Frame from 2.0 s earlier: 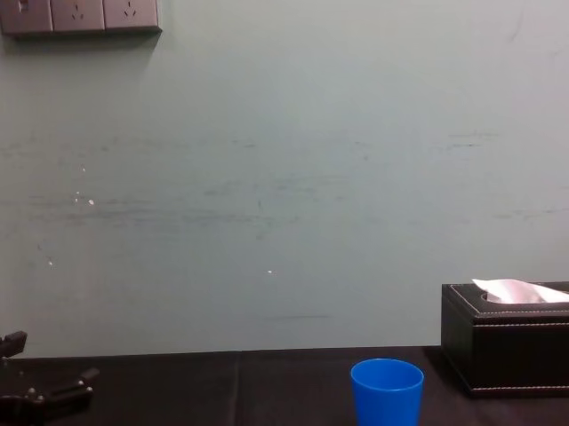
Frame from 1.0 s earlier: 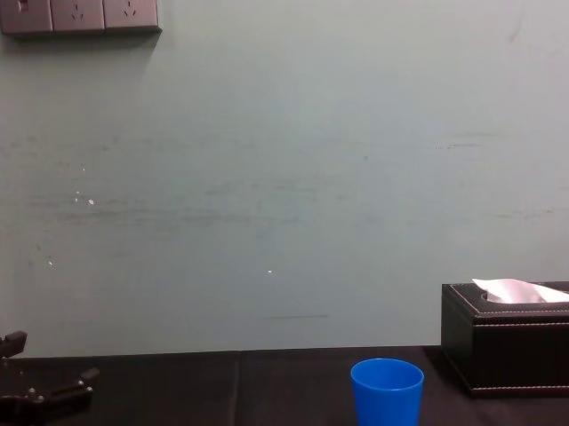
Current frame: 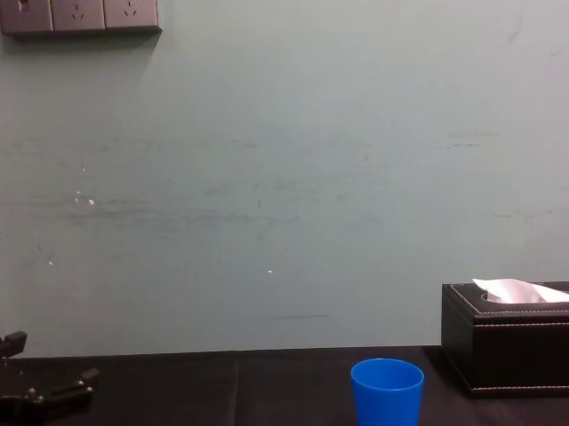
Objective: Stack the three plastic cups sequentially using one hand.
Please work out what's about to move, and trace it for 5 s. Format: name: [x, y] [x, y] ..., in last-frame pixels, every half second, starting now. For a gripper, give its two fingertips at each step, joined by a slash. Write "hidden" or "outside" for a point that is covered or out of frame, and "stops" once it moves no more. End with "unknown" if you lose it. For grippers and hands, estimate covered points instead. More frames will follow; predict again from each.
purple plastic cup: hidden [532, 424] [535, 386] [493, 339] [440, 313] [404, 315] [392, 317] [390, 324] [389, 331] [389, 341] [388, 353]
right gripper: outside outside [510, 371]/[549, 344] [464, 333]/[503, 311] [408, 306]/[447, 287] [371, 308]/[411, 289] [361, 310]/[400, 292] [360, 317]/[398, 298] [359, 324]/[398, 305] [359, 335]/[398, 315] [359, 340]/[400, 319]

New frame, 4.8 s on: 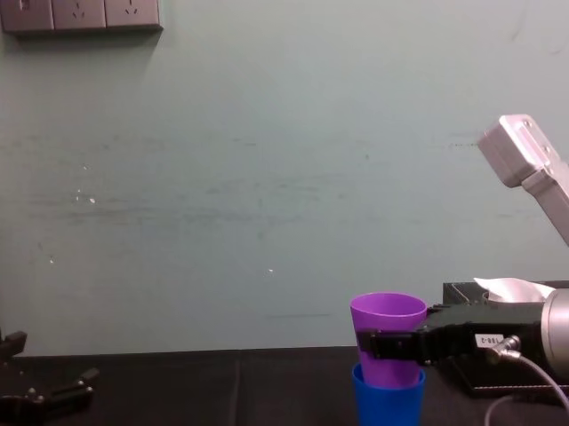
purple plastic cup: [389, 346] [388, 363] [388, 380] [388, 397] stops
right gripper: [359, 341]/[398, 320] [359, 340]/[403, 317] [358, 339]/[408, 313] [357, 338]/[413, 310] [403, 351]/[455, 320] [440, 412]/[482, 368] outside outside outside outside outside

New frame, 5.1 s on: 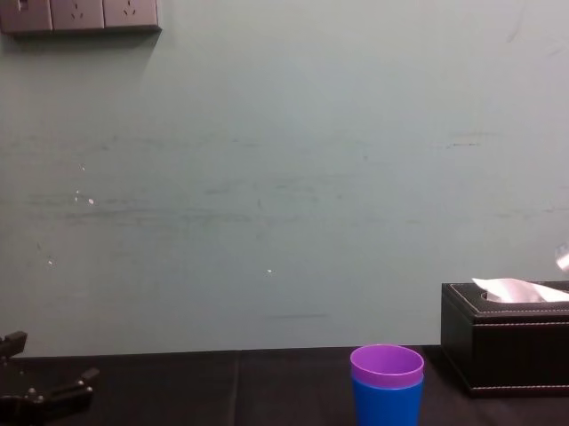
yellow-green plastic cup: hidden hidden hidden hidden hidden hidden [399, 401] [414, 332] [413, 301] [404, 304] [396, 305]
right gripper: outside outside outside outside outside outside [373, 403]/[415, 375] [389, 329]/[426, 307] [388, 295]/[422, 276] [379, 298]/[413, 280] [371, 299]/[405, 281]

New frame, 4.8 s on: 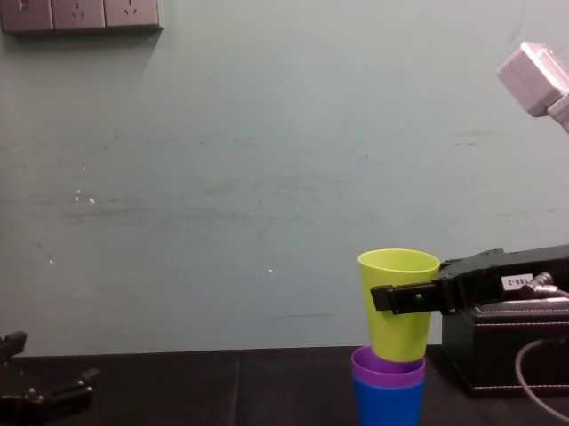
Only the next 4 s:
yellow-green plastic cup: [398, 304] [393, 307] [391, 311] [390, 320] [389, 333] [389, 353] [389, 374] [389, 386] [389, 386]
right gripper: [373, 298]/[407, 280] [368, 301]/[403, 283] [366, 306]/[401, 288] [365, 315]/[399, 296] [364, 322]/[400, 302] [362, 328]/[404, 304] [360, 334]/[408, 307] [391, 339]/[441, 310] [470, 344]/[520, 315]

